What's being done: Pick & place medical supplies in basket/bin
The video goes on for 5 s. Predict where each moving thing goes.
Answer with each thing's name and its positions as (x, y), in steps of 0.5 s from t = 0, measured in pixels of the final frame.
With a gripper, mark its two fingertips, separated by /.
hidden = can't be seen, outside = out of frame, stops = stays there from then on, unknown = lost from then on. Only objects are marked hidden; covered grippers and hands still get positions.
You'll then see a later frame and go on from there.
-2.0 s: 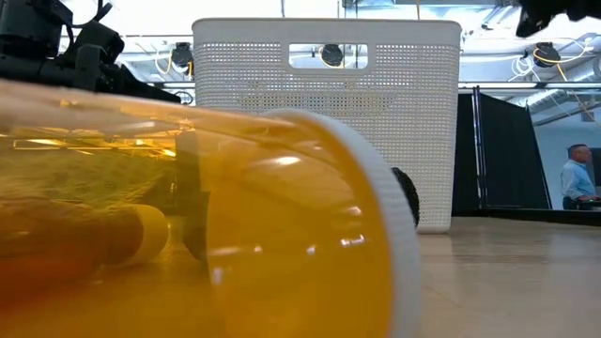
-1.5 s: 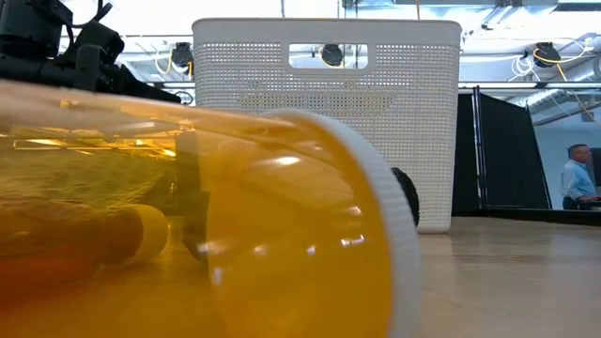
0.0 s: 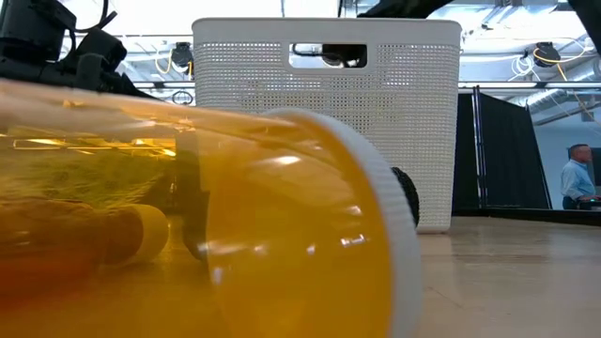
robot's left gripper: (182, 109)/(181, 108) (182, 110)/(181, 109) (181, 113)/(181, 112) (181, 113)/(181, 112) (181, 113)/(181, 112) (181, 113)/(181, 112) (181, 114)/(181, 112) (180, 118)/(179, 116) (185, 51)/(184, 47) outside outside
robot's right gripper: (343, 154)/(336, 149) (349, 202)/(342, 198) (353, 222)/(344, 217) (353, 200)/(343, 191) (353, 45)/(346, 43) outside (432, 26)/(432, 26) (442, 59)/(442, 59) (446, 83)/(446, 83) stops

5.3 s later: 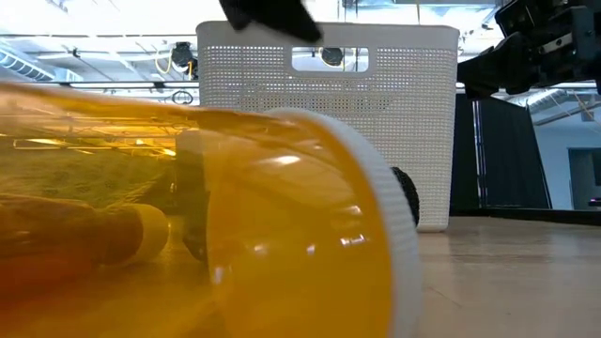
black fabric wrap: (302, 210) (302, 210) (306, 209) (310, 208) hidden hidden hidden (157, 25) (169, 31) (246, 13) (292, 25)
robot's left gripper: (320, 43)/outside (334, 182)/(325, 151) (315, 234)/(314, 224) (307, 233)/(302, 231) outside outside outside (168, 36)/(166, 32) (166, 31)/(167, 25) (244, 6)/(246, 3) (324, 60)/(327, 58)
robot's right gripper: (446, 82)/(446, 82) (447, 88)/(447, 88) (446, 84)/(446, 84) (446, 84)/(446, 84) (446, 84)/(446, 84) (446, 80)/(446, 80) (446, 55)/(446, 55) stops

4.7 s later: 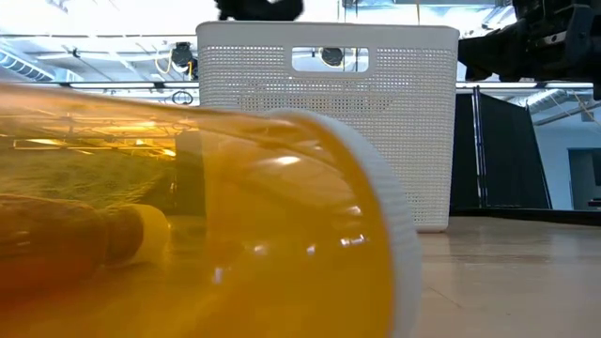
black fabric wrap: (277, 6) (302, 38) (321, 64) hidden hidden hidden hidden hidden hidden hidden hidden
robot's left gripper: (281, 27)/(284, 25) (342, 86)/(344, 85) (318, 141)/(320, 140) (307, 149)/(306, 150) (295, 184)/(294, 185) (288, 203)/(287, 205) (307, 166)/(303, 171) (288, 54)/(282, 52) outside (190, 14)/(190, 14) (186, 46)/(186, 46)
robot's right gripper: (445, 57)/(445, 57) (445, 59)/(445, 59) (445, 69)/(445, 69) (445, 73)/(445, 73) (445, 73)/(445, 73) (445, 71)/(445, 71) (445, 71)/(445, 71) (445, 77)/(445, 77) (445, 72)/(445, 72) stops

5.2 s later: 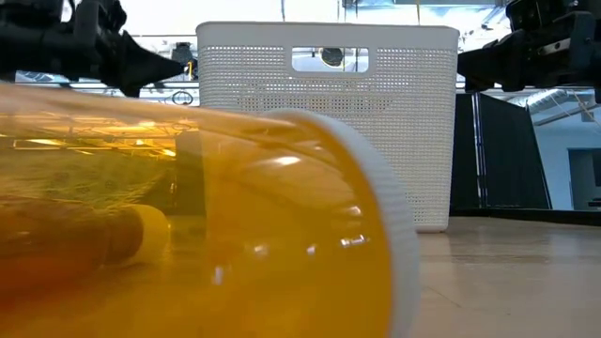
orange pill bottle with white cap: (193, 230) (193, 230) (193, 230) (193, 230) (193, 230) (193, 230) (193, 230) (193, 230) (197, 228) (208, 209) (178, 164)
robot's left gripper: (185, 65)/(185, 65) (184, 80)/(183, 79) (184, 80)/(183, 78) (184, 80)/(183, 78) (184, 81)/(183, 79) (184, 81)/(183, 80) (184, 83)/(183, 81) (183, 86)/(183, 84) stops
robot's right gripper: (445, 71)/(445, 71) (451, 64)/(451, 64) outside outside outside outside outside (58, 39)/(71, 133) (177, 234)/(122, 224) outside (162, 211)/(113, 224)

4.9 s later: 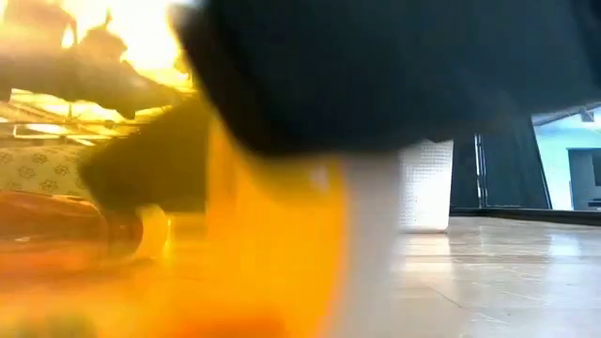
orange pill bottle with white cap: (178, 164) hidden hidden hidden hidden (439, 15) hidden hidden hidden hidden hidden
robot's left gripper: (183, 90)/(182, 88) (183, 91)/(182, 89) (181, 101)/(180, 99) (180, 106)/(179, 104) (180, 109)/(179, 108) (179, 113)/(178, 112) (180, 107)/(179, 106) (180, 107)/(179, 106) (179, 112)/(178, 111) stops
robot's right gripper: outside/(99, 291) outside outside outside (445, 4)/(435, 16) (451, 26)/(446, 34) (376, 15)/(375, 18) (329, 105)/(328, 101) (338, 180)/(333, 175) (354, 215)/(347, 211) (348, 197)/(342, 190)

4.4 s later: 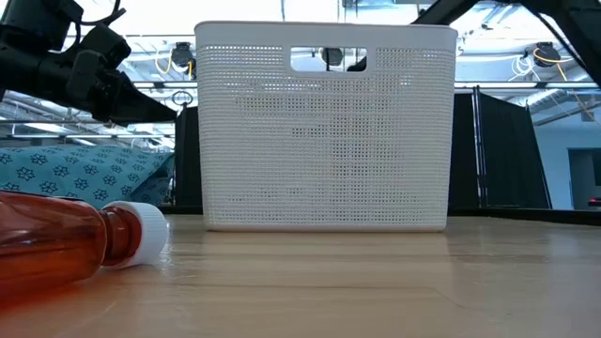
robot's left gripper: (179, 113)/(178, 112) (178, 113)/(177, 111) (177, 118)/(176, 117) (176, 120)/(175, 119) (176, 120)/(175, 119) (175, 119)/(174, 117) (186, 71)/(185, 67) outside outside (133, 17)/outside (82, 106)/outside
robot's right gripper: (349, 211)/(342, 206) (349, 200)/(343, 194) (348, 150)/(346, 143) (377, 35)/(375, 36) (429, 52)/(429, 52) (444, 79)/(444, 79) (454, 80)/(454, 80) (452, 80)/(452, 80) (452, 87)/(452, 87) stops

